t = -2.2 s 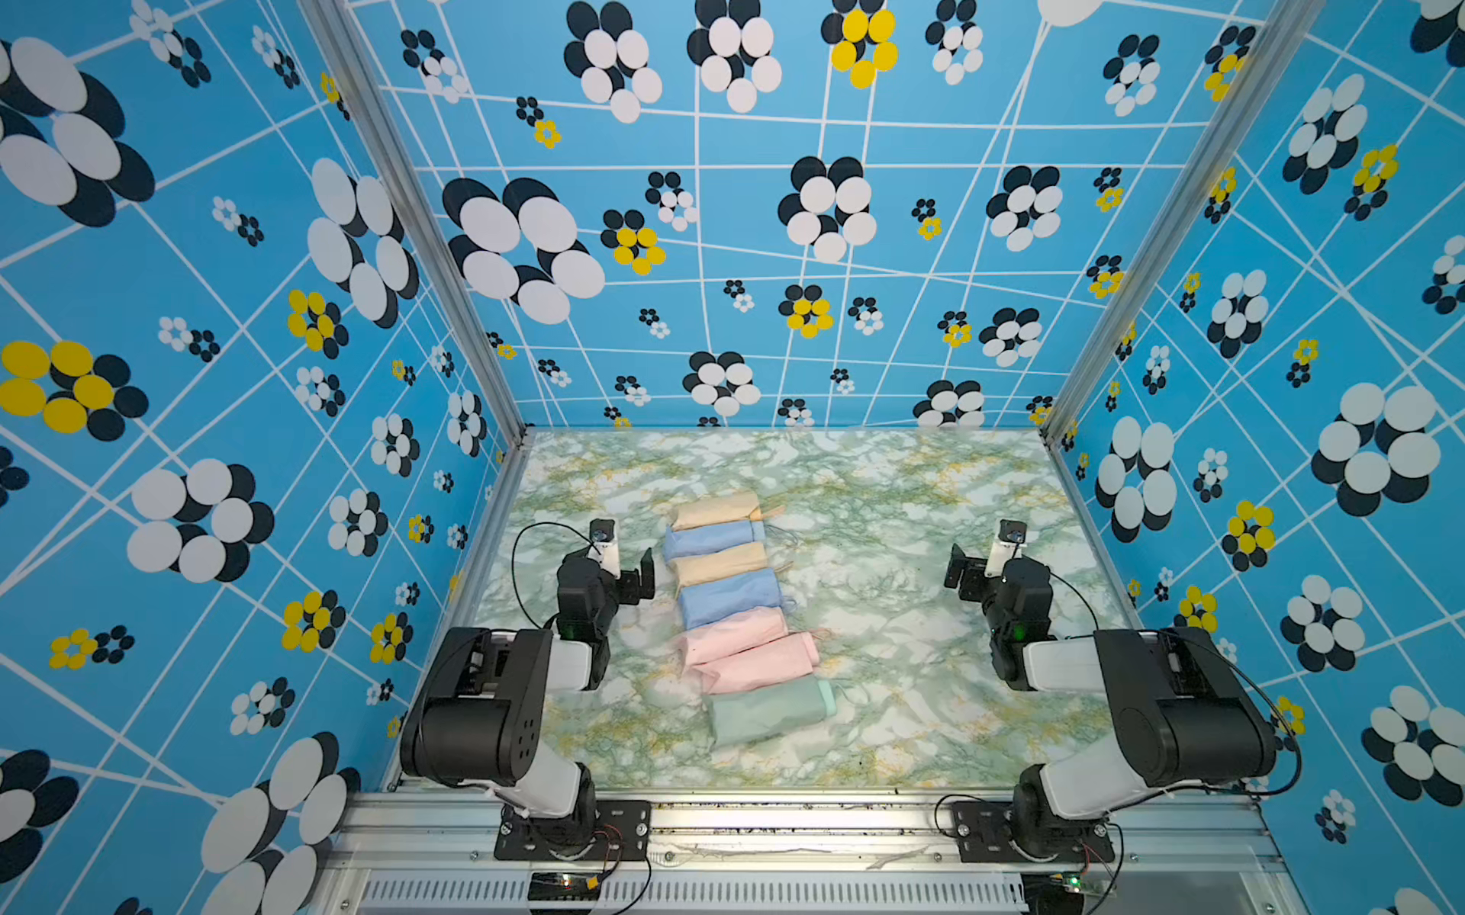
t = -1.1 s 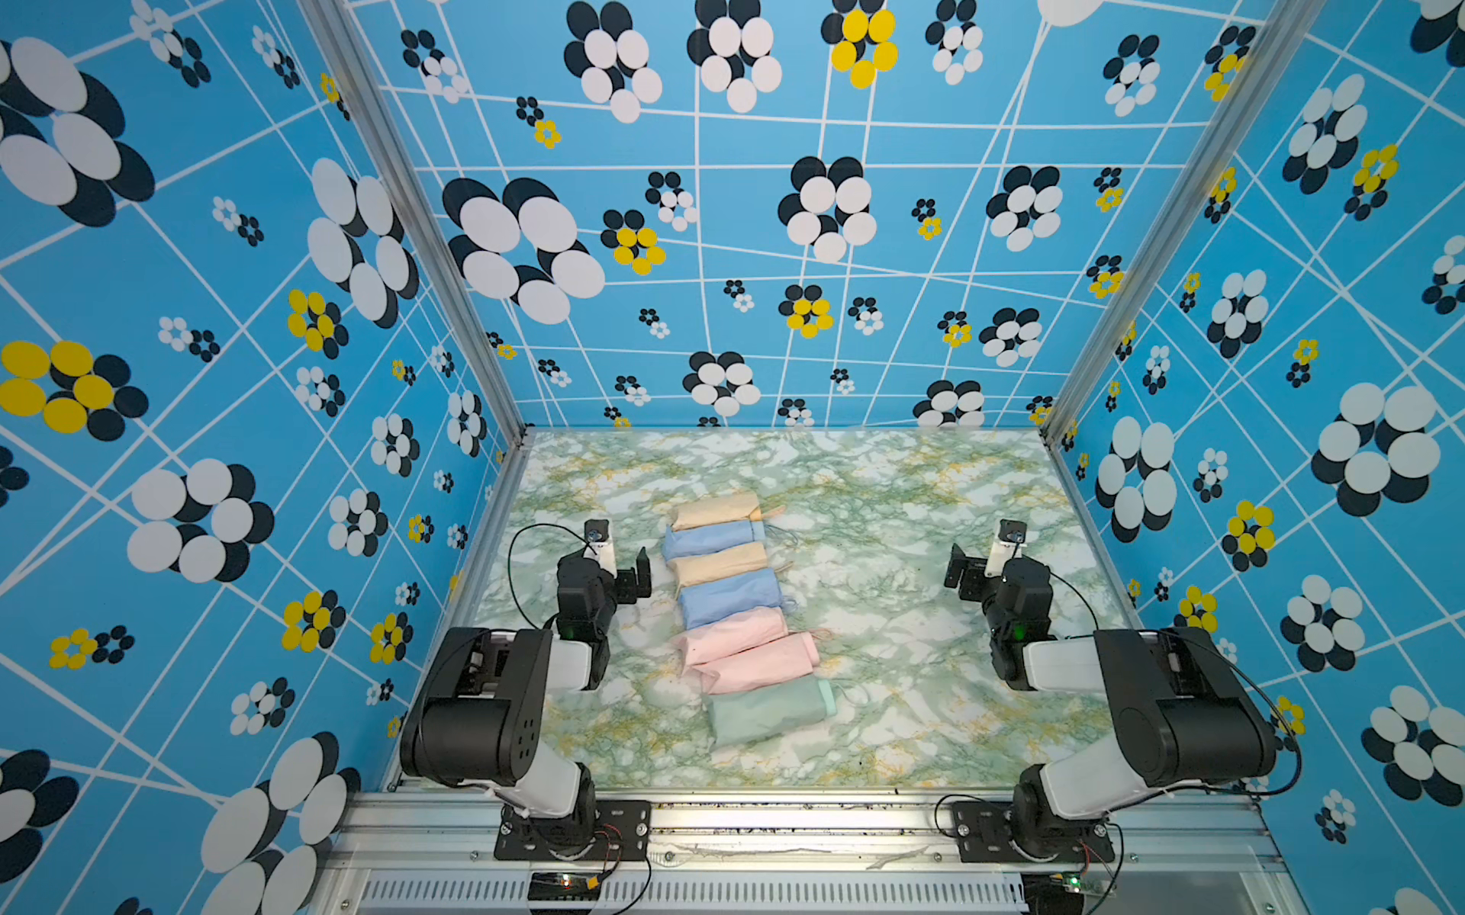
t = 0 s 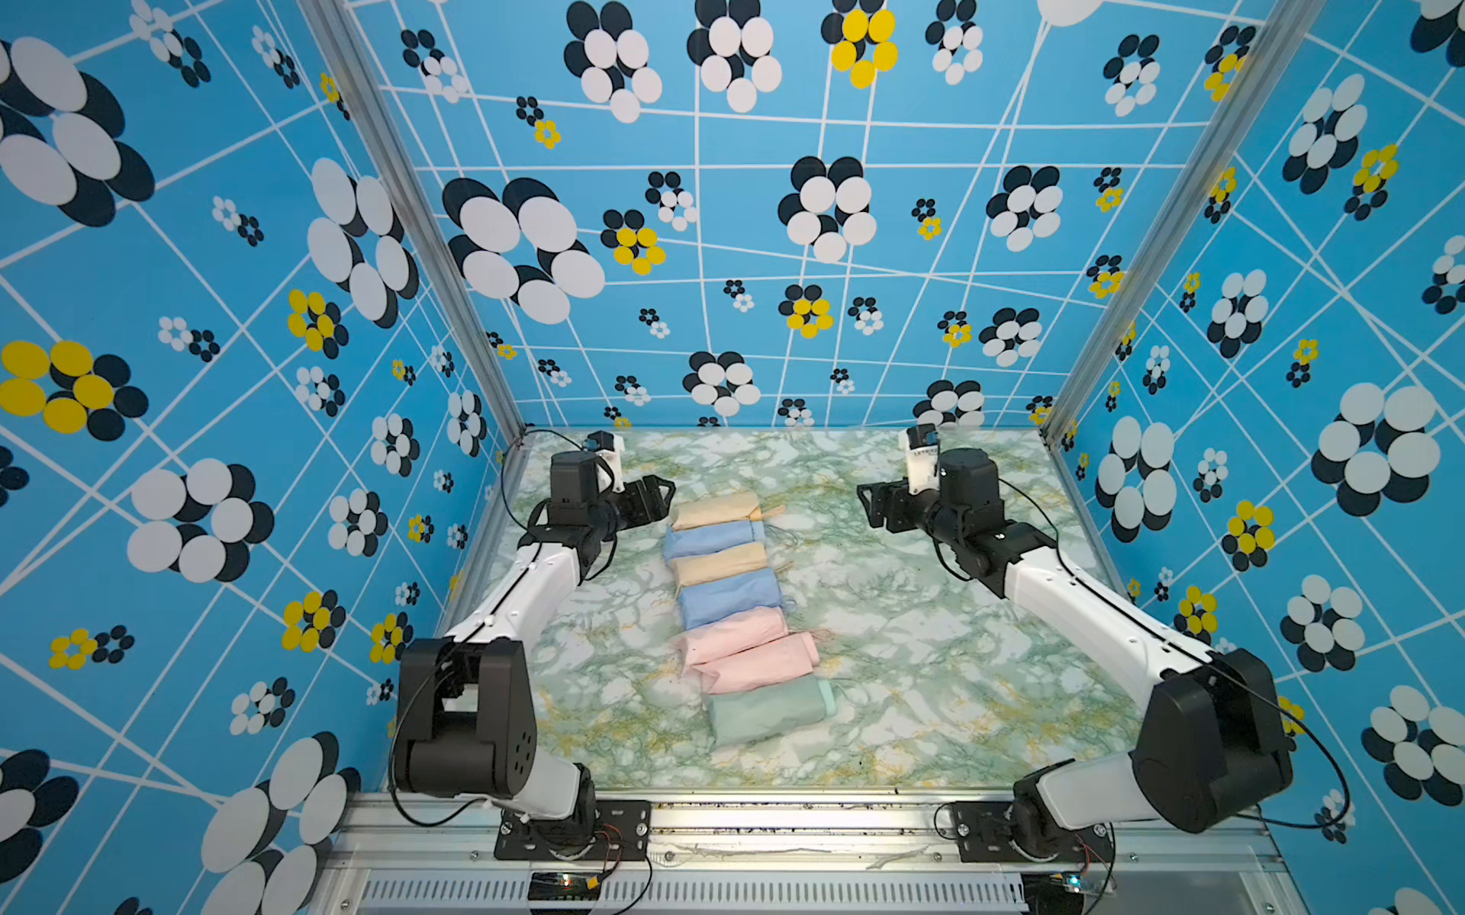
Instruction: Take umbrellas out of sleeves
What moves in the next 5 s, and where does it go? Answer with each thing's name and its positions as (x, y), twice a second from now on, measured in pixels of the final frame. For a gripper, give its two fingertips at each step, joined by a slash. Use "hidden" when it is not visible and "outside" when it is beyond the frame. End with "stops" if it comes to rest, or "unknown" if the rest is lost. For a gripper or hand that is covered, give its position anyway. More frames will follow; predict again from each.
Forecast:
robot's left gripper: (637, 494)/(670, 485) (661, 509)/(681, 499) (667, 514)/(684, 505) (678, 516)/(689, 510) stops
robot's right gripper: (860, 489)/(903, 482) (807, 493)/(842, 489) (784, 488)/(809, 491) (777, 487)/(798, 492) (773, 500)/(790, 507) (771, 498)/(778, 503) (783, 505)/(783, 506) (785, 497)/(794, 506) (778, 485)/(789, 498) (771, 491)/(782, 506) (772, 501)/(773, 503)

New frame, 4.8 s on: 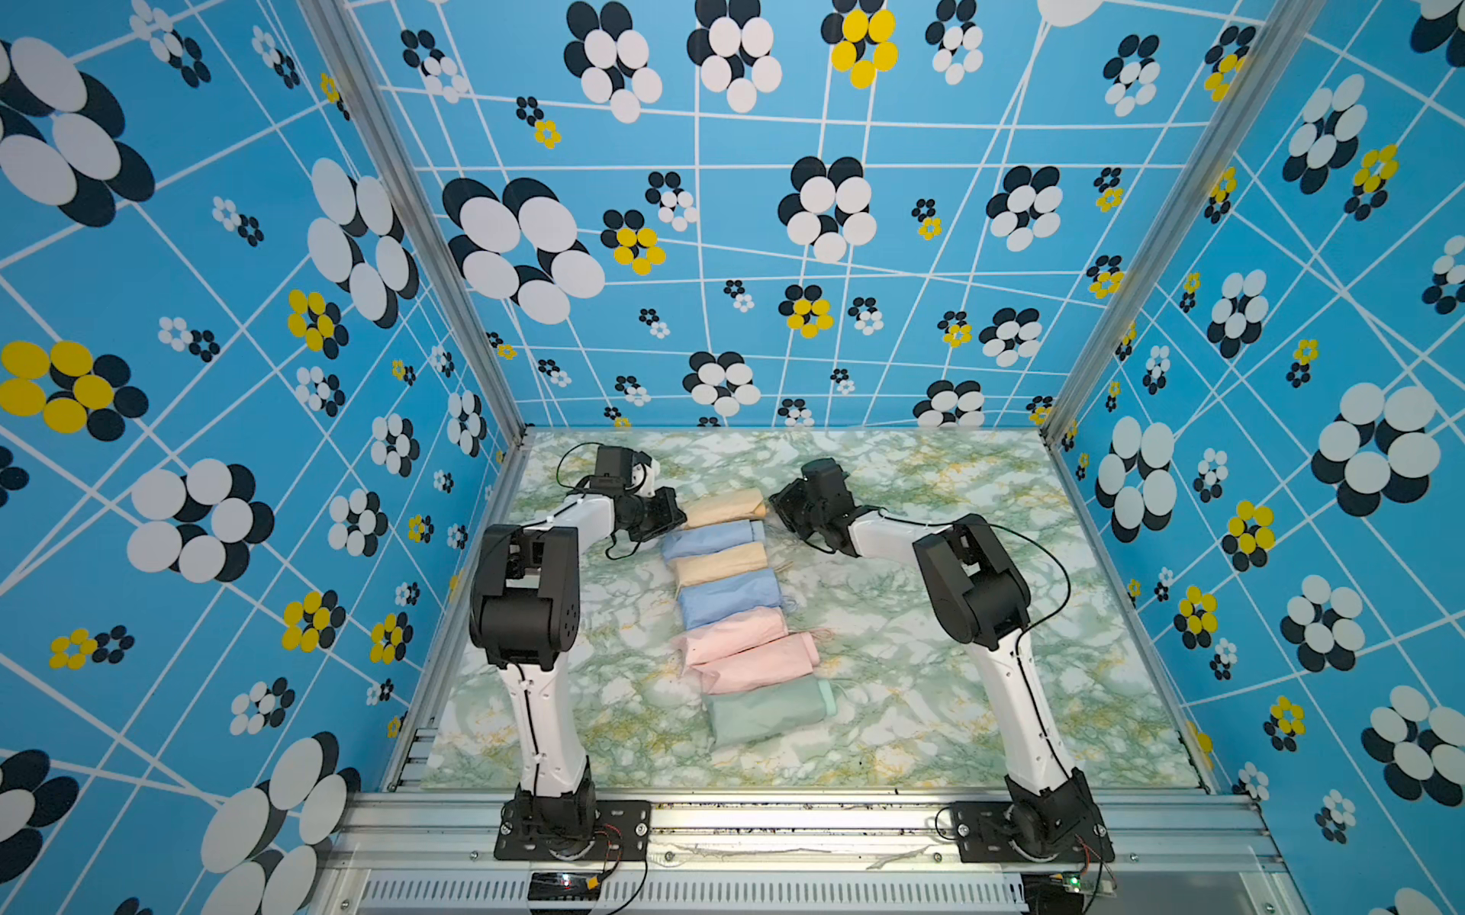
beige folded umbrella: (723, 508) (727, 508) (733, 508) (747, 508) (761, 508) (774, 508) (794, 508) (812, 508) stops
robot's left gripper: (684, 514)/(684, 514) (685, 513)/(685, 513) (687, 514)/(688, 514) (692, 511)/(692, 511) (694, 509)/(694, 509) (693, 510)/(694, 510) (694, 511)/(694, 510) (687, 512)/(687, 512) (670, 511)/(688, 505) (647, 508)/(674, 499) (646, 529)/(674, 518)
robot's right gripper: (771, 497)/(776, 505) (776, 503)/(776, 503) (788, 507)/(788, 507) (807, 507)/(807, 507) (821, 504)/(821, 505) (835, 506)/(835, 506) (849, 507)/(849, 508) (872, 505)/(872, 506) (881, 500)/(883, 512) (882, 468)/(894, 495) (830, 485)/(864, 504)

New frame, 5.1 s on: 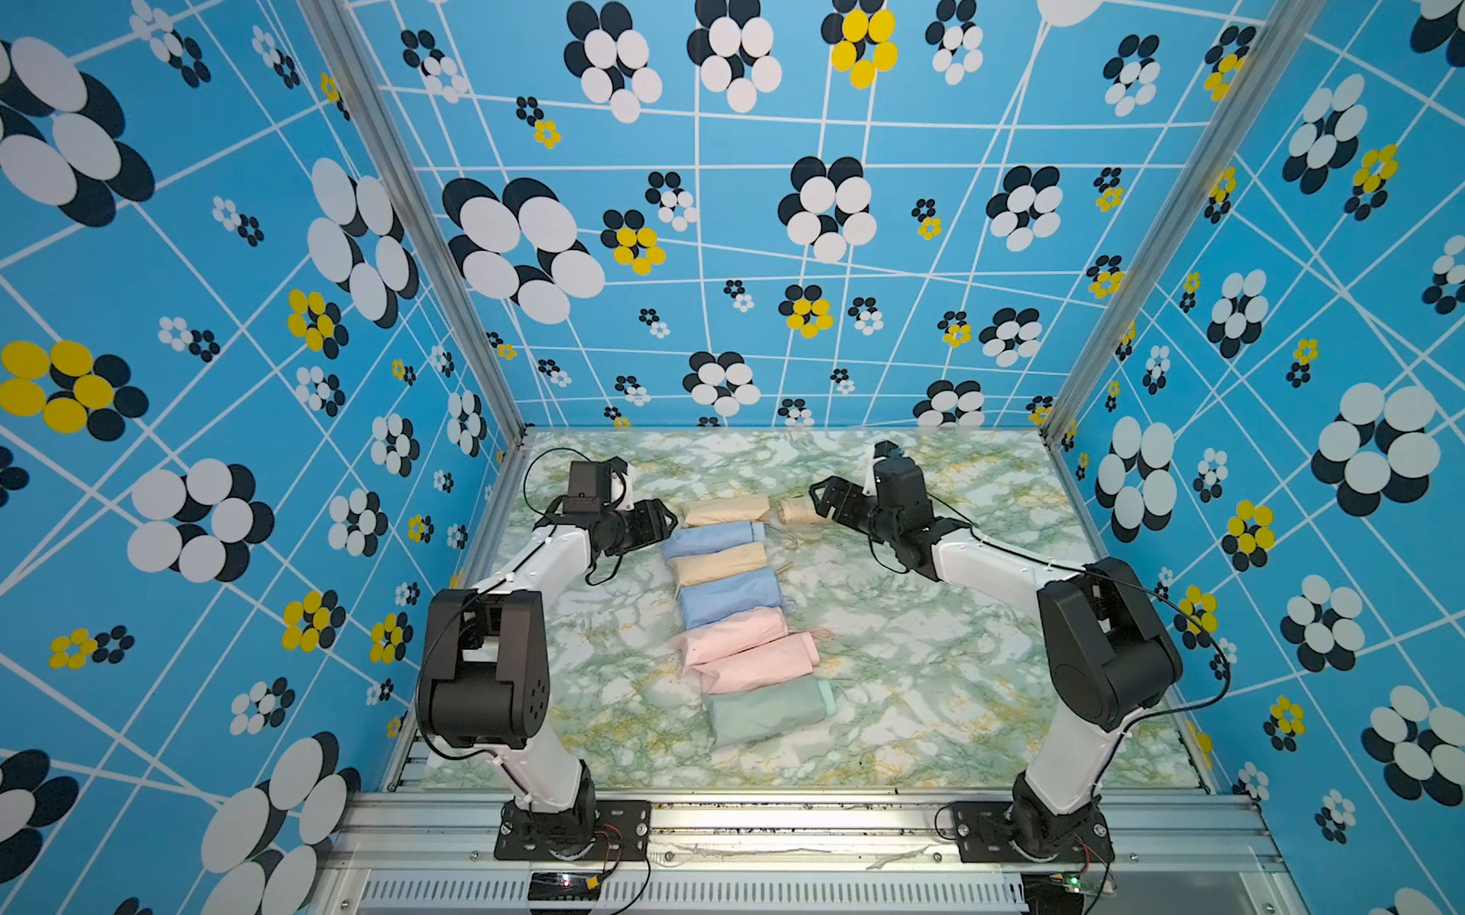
blue folded umbrella: (721, 538) (721, 538) (721, 538) (721, 538) (721, 538) (724, 538) (734, 538) (744, 538) (763, 539) (781, 540) (800, 540)
robot's left gripper: (647, 529)/(674, 518) (652, 539)/(678, 528) (659, 535)/(681, 526) (664, 536)/(680, 528) (669, 535)/(678, 530) (675, 531)/(675, 531) (679, 530)/(680, 530) stops
robot's right gripper: (813, 489)/(850, 504) (778, 520)/(817, 524) (785, 534)/(813, 535) (787, 539)/(806, 539) (792, 537)/(798, 537) (799, 541)/(799, 541) (806, 533)/(806, 533) (818, 534)/(818, 534) (838, 529)/(838, 529) (856, 525)/(857, 525) (870, 521)/(870, 521)

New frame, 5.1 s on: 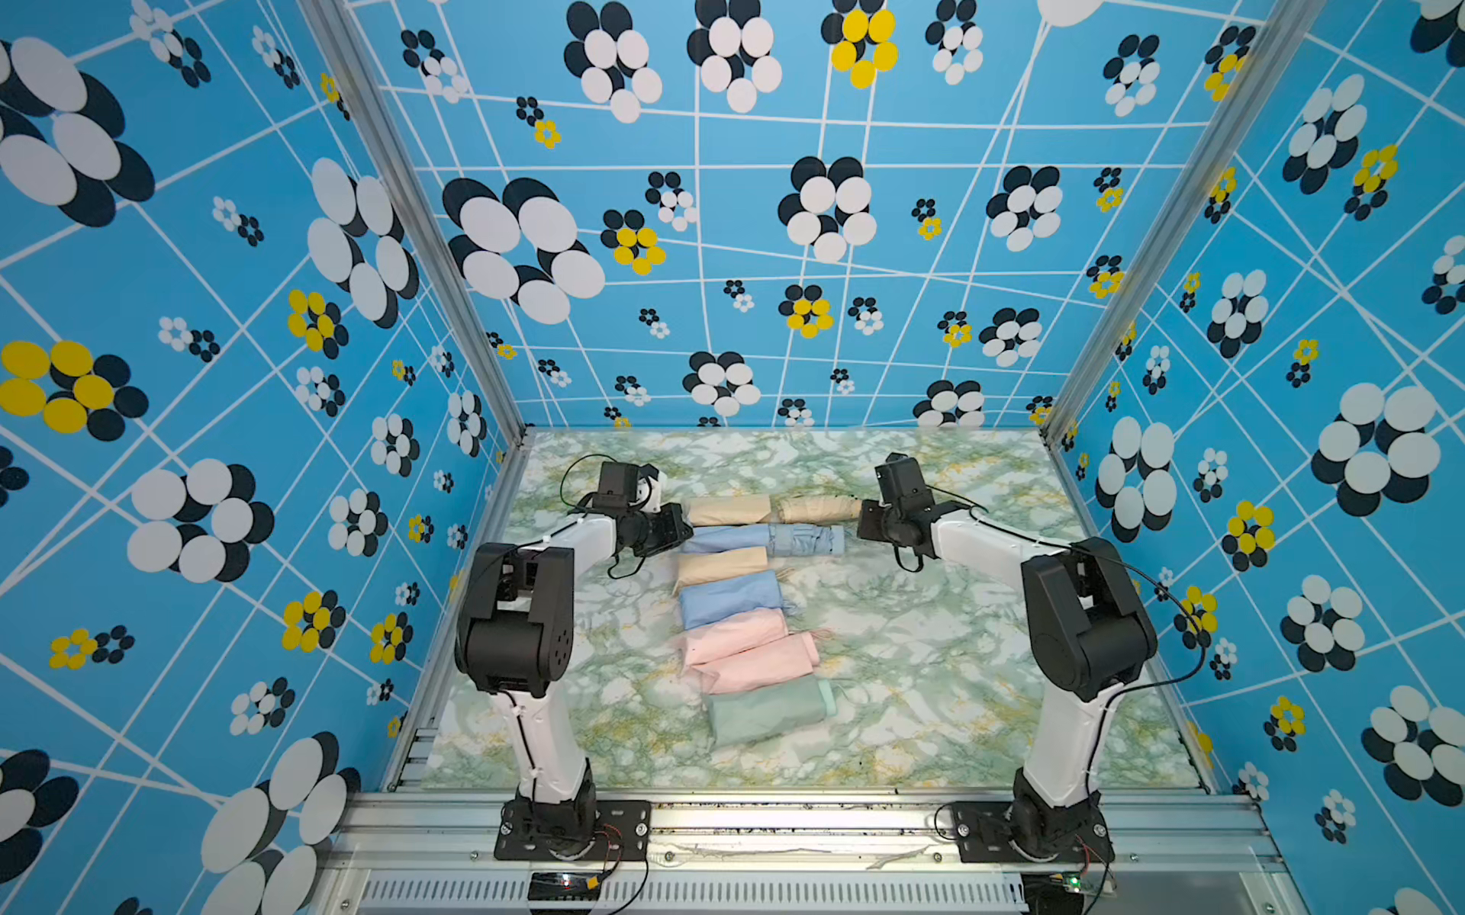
robot's left gripper: (691, 529)/(691, 528) (688, 530)/(692, 528) (666, 521)/(690, 514) (659, 557)/(685, 547) (666, 562)/(688, 552) (673, 570)/(690, 563) (680, 568)/(689, 564) stops
robot's right gripper: (873, 519)/(874, 519) (882, 516)/(882, 516) (879, 496)/(907, 500) (830, 513)/(873, 513) (792, 552)/(831, 544) (778, 562)/(810, 553) (775, 573)/(803, 564) (783, 574)/(799, 568) (792, 575)/(796, 574) (803, 572)/(804, 572) (816, 572)/(816, 572)

